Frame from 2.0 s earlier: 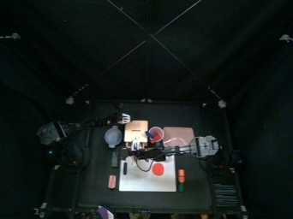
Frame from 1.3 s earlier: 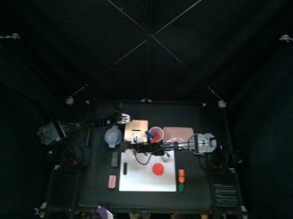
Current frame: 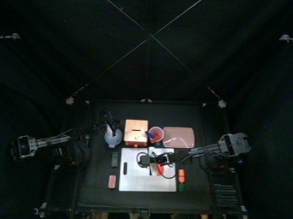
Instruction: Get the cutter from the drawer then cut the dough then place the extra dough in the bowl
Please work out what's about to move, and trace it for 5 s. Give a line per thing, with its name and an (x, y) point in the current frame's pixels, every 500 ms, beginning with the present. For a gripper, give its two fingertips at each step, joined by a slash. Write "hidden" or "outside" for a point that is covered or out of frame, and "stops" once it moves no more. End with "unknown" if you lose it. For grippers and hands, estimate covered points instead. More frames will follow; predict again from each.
round metal dough cutter: hidden (166, 157) (166, 157) (166, 157) (166, 157) (167, 156) (161, 162) (158, 167) stops
left gripper: (120, 121)/(120, 123) (122, 136)/(122, 137) (122, 143)/(122, 144) stops
right gripper: (149, 163)/(149, 165) (163, 161)/(162, 164) (171, 156)/(170, 163) (169, 152)/(168, 160) (166, 154)/(165, 159) (166, 155)/(165, 158) (160, 160)/(159, 163) (158, 165)/(157, 168) stops

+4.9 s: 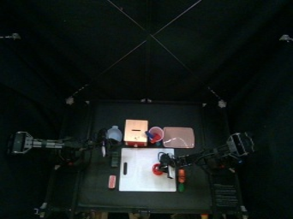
left gripper: (121, 144)/(121, 146) (121, 144)/(121, 146) (121, 145)/(121, 146) (122, 145)/(122, 147) (123, 146)/(123, 148) (125, 148)/(125, 150) (128, 150)/(128, 152) (131, 152)/(131, 154) (134, 154)/(134, 155) stops
right gripper: (158, 167)/(157, 170) (160, 165)/(160, 172) (162, 164)/(161, 173) (166, 158)/(166, 168) (170, 153)/(171, 163) (172, 150)/(173, 160) (173, 147)/(174, 157) (174, 145)/(175, 156) (173, 148)/(172, 158) (169, 148)/(169, 159) (168, 150)/(168, 161)

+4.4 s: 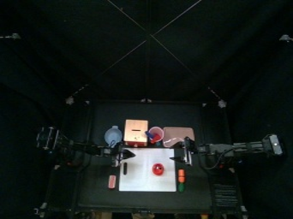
left gripper: (136, 155)/(136, 156) (136, 155)/(136, 156) (136, 155)/(136, 156) (137, 155)/(137, 156) (142, 160)/(141, 162) (147, 161)/(147, 166) (152, 162)/(151, 168) (155, 162)/(153, 169) (155, 164)/(153, 171) (156, 165)/(154, 170) (156, 167)/(155, 170)
right gripper: (169, 147)/(169, 158) (168, 150)/(168, 160) (167, 152)/(167, 162) (166, 155)/(166, 165) (165, 161)/(165, 171) (164, 163)/(162, 172) (163, 164)/(161, 174) (162, 165)/(161, 174) (162, 165)/(161, 174) stops

